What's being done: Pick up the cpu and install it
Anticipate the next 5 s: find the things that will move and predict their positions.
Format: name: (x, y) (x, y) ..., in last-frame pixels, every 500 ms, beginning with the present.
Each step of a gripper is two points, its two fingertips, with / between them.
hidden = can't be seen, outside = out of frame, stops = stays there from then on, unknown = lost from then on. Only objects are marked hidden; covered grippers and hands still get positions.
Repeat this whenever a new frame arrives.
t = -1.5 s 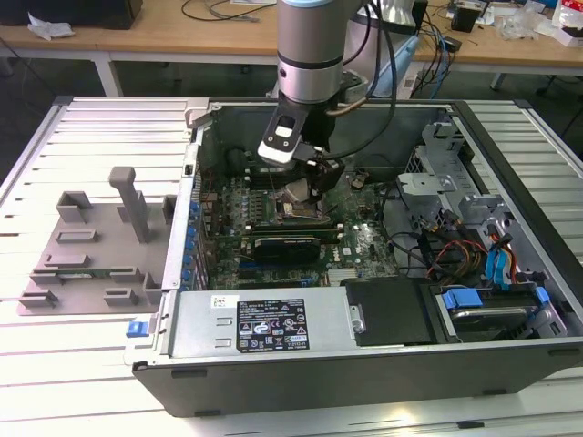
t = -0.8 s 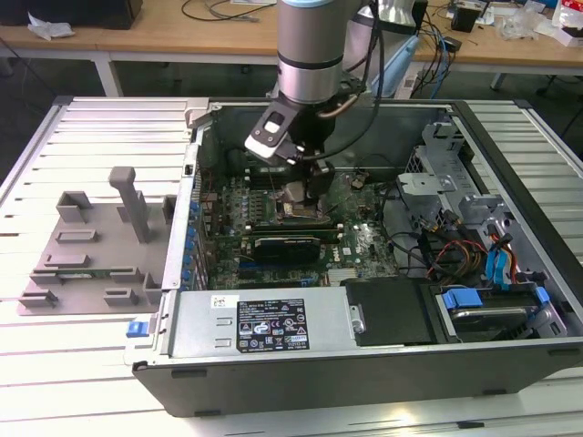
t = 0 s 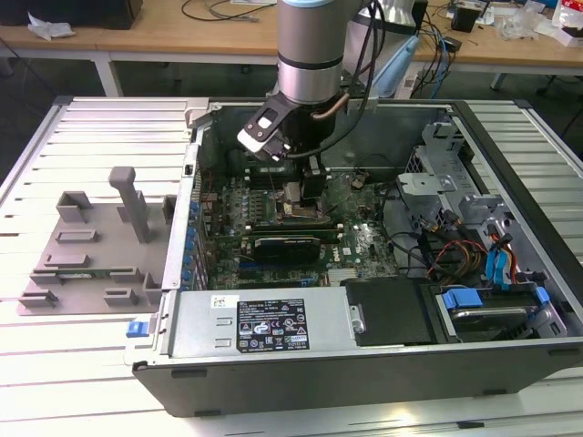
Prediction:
gripper: (306, 206)/(301, 186) (306, 205)/(301, 186) (306, 204)/(302, 185) (307, 205)/(303, 185) (307, 208)/(303, 189) (307, 212)/(303, 193) (306, 212)/(302, 193) (305, 213)/(302, 194) stops

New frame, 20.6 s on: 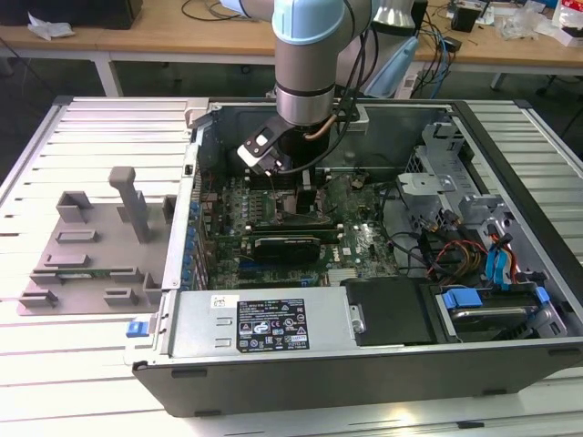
gripper: (303, 212)/(301, 199) (303, 212)/(301, 198) (303, 213)/(301, 197) (303, 210)/(301, 194) (302, 206)/(301, 199) (302, 202)/(302, 202) (299, 203)/(299, 203) (299, 205)/(299, 205) (299, 206)/(299, 205) (299, 204)/(299, 204) (300, 193)/(300, 193)

